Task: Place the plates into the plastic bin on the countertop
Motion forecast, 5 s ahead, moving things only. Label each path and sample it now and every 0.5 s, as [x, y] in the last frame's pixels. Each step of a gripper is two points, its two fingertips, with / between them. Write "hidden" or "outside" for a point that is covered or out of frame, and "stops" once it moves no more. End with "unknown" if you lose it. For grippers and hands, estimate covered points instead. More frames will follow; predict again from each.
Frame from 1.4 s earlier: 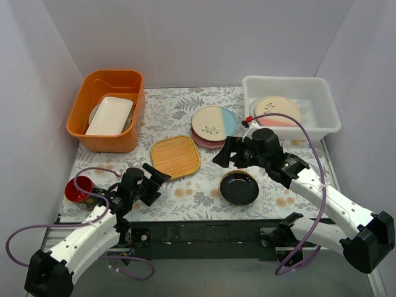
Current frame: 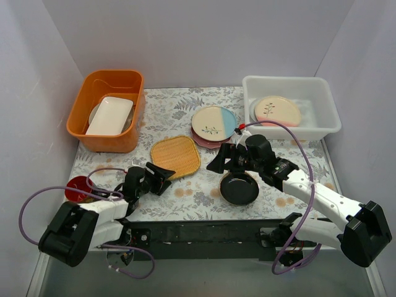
woven yellow square plate: [176, 158] [179, 153] [180, 151] [178, 155] [176, 163] [180, 169] [184, 172] [184, 172] [183, 174] [184, 176] [189, 175]
robot's left gripper: [170, 182]/[174, 172] [174, 179]/[175, 174] [178, 177]/[179, 176] [174, 178]/[175, 176] [169, 185]/[170, 183] [172, 196]/[173, 195] [173, 202]/[174, 201] [172, 202]/[173, 201] [172, 201]/[172, 201] [170, 201]/[170, 200] [171, 187]/[172, 186]
robot's right gripper: [207, 167]/[222, 167] [207, 168]/[221, 167] [207, 169]/[221, 169] [206, 171]/[221, 170] [201, 174]/[214, 174] [196, 166]/[209, 166] [201, 160]/[212, 160] [198, 162]/[206, 163] [201, 165]/[204, 166] [204, 169]/[204, 169] [208, 164]/[208, 164]

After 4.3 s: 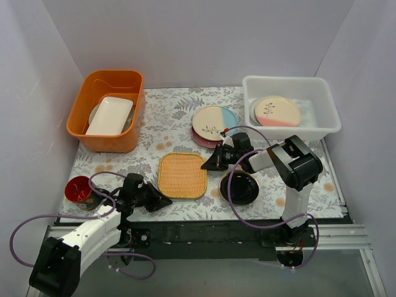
woven yellow square plate: [183, 176] [187, 177] [192, 170] [198, 167] [204, 168] [209, 174] [209, 180] [209, 184] [209, 183] [208, 183] [207, 180]
robot's left gripper: [171, 201]/[171, 201] [170, 192]/[171, 192] [168, 186]/[175, 178] [166, 187]/[177, 175] [166, 191]/[178, 179] [174, 189]/[185, 177] [184, 187]/[194, 178] [185, 187]/[196, 177] [186, 187]/[196, 177] [185, 187]/[196, 178] [179, 180]/[193, 170]
robot's right gripper: [203, 168]/[203, 168] [207, 167]/[207, 167] [212, 159]/[212, 159] [216, 156]/[216, 156] [224, 155]/[224, 155] [228, 167]/[228, 167] [228, 171]/[229, 171] [224, 176]/[232, 178] [224, 182]/[228, 183] [223, 180]/[224, 181] [221, 175]/[222, 176]

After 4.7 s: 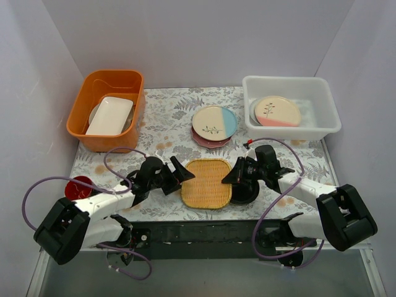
woven yellow square plate: [207, 184] [207, 177] [207, 172] [213, 143] [234, 117] [258, 104] [274, 99] [280, 98] [281, 99] [281, 101] [279, 102]
robot's left gripper: [182, 186]/[194, 176] [177, 175]/[192, 165] [169, 169]/[185, 159] [168, 170]/[184, 160] [171, 174]/[186, 164] [172, 177]/[188, 167] [173, 179]/[189, 169] stops
robot's right gripper: [222, 181]/[223, 181] [221, 170]/[222, 170] [222, 170]/[223, 170] [227, 142]/[228, 142] [249, 114]/[250, 115] [273, 103]/[273, 104] [289, 104]/[289, 105] [293, 102]/[293, 104] [293, 105]/[294, 106] [292, 108]/[292, 109] [291, 108]/[291, 109]

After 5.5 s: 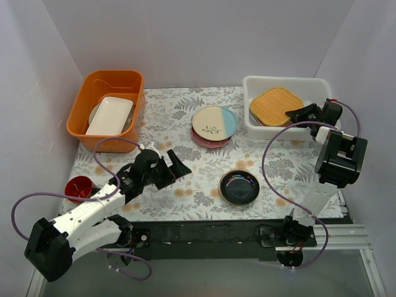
robot's left gripper: [175, 180]/[190, 171] [175, 179]/[190, 170] [174, 180]/[190, 170] [174, 181]/[190, 171] [182, 171]/[198, 161] [197, 154]/[212, 143] [199, 142]/[212, 129] [201, 141]/[213, 130] [203, 139]/[212, 128] [206, 134]/[207, 133] [205, 134]/[206, 132]
robot's right gripper: [287, 113]/[288, 115] [290, 109]/[295, 121] [296, 98]/[304, 112] [290, 93]/[298, 107] [270, 106]/[280, 116] [257, 134]/[268, 142] [253, 151]/[264, 159] stops

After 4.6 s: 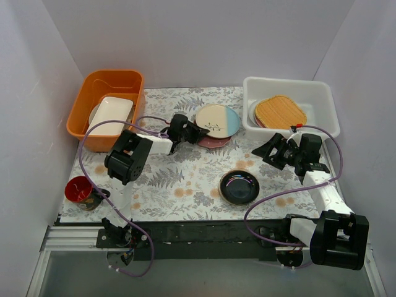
cream and blue round plate: [217, 121] [214, 121] [210, 121] [205, 117] [207, 117] [217, 134] [228, 150] [230, 153] [229, 154] [229, 156] [227, 161]
robot's left gripper: [206, 134]/[207, 133] [204, 134]/[205, 132] [198, 131]/[199, 130] [192, 129]/[193, 127] [192, 126]/[193, 124] [198, 143]/[199, 142] [209, 158]/[210, 157] [212, 161]/[213, 160] [210, 166]/[211, 164] [209, 167]/[211, 165] [204, 170]/[217, 162]
robot's right gripper: [253, 151]/[263, 158] [253, 154]/[263, 161] [252, 153]/[262, 161] [251, 153]/[261, 161] [249, 151]/[259, 158] [246, 149]/[255, 156] [242, 151]/[251, 157] [242, 152]/[249, 157] [245, 153]/[246, 153] [245, 152]/[246, 153] [243, 157]/[244, 158]

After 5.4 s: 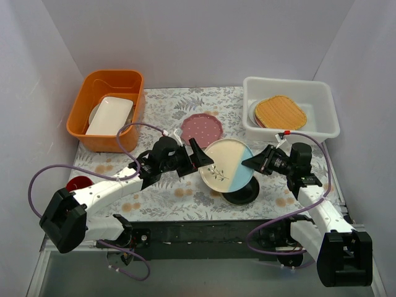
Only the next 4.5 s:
cream and blue round plate: [226, 165] [227, 160] [227, 153] [229, 134] [244, 114] [263, 103] [273, 102] [278, 104] [277, 107] [277, 109]
robot's left gripper: [197, 168]/[212, 161] [189, 166]/[206, 158] [181, 168]/[199, 158] [181, 168]/[199, 159] [180, 169]/[199, 160] [179, 167]/[197, 158] [178, 167]/[197, 158] stops
robot's right gripper: [243, 161]/[243, 162] [242, 163]/[243, 164] [243, 151]/[244, 152] [245, 130]/[246, 130] [260, 112]/[261, 113] [279, 103]/[280, 105] [288, 103]/[289, 105] [293, 107]/[293, 109] [292, 109]/[293, 111] [292, 112]/[292, 113]

